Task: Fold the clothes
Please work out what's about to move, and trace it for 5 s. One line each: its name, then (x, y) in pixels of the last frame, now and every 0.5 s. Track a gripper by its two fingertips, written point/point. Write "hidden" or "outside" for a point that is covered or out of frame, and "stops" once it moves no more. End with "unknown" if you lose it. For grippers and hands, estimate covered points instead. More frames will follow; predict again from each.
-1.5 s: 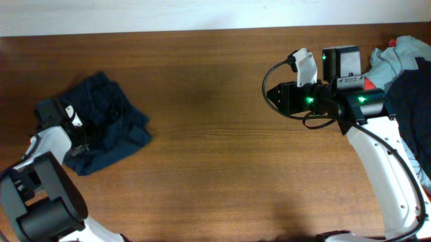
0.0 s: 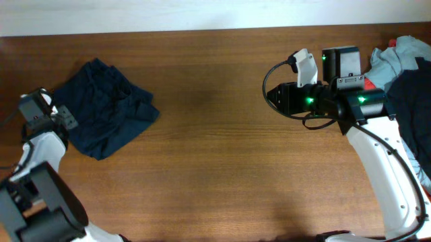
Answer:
folded navy garment: (103, 110) (95, 114) (87, 118) (86, 113) (88, 106) stops
robot's left gripper: (57, 120)/(64, 116) (59, 148)/(59, 148) (59, 168)/(59, 168) (88, 162)/(88, 162) (108, 148)/(108, 148) (71, 117)/(75, 115) (78, 139)/(79, 138) (66, 153)/(70, 149) (95, 101)/(121, 107) (108, 105)/(147, 123) (107, 105)/(146, 123)
robot's right gripper: (269, 95)/(278, 94) (268, 95)/(277, 95) (268, 99)/(277, 98) (268, 97)/(277, 97) (268, 98)/(277, 97) (268, 98)/(277, 97) (268, 105)/(277, 104) (269, 104)/(279, 103) (307, 73)/(324, 69) (305, 98)/(348, 88) (303, 97)/(346, 89)

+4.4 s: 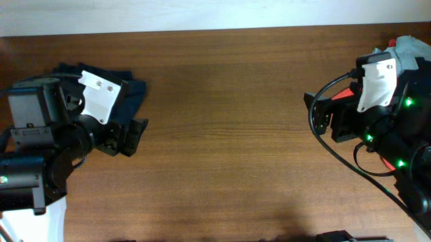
robot's left gripper: (108, 104)/(147, 122) (107, 105)/(146, 123) (107, 105)/(146, 123) (107, 105)/(146, 123) (107, 105)/(146, 123) (95, 101)/(138, 118) (106, 138)/(146, 150) (115, 151)/(153, 161) (124, 153)/(159, 164) stops
robot's right gripper: (306, 97)/(349, 86) (300, 100)/(341, 91) (322, 140)/(365, 138) (301, 159)/(335, 160) stops

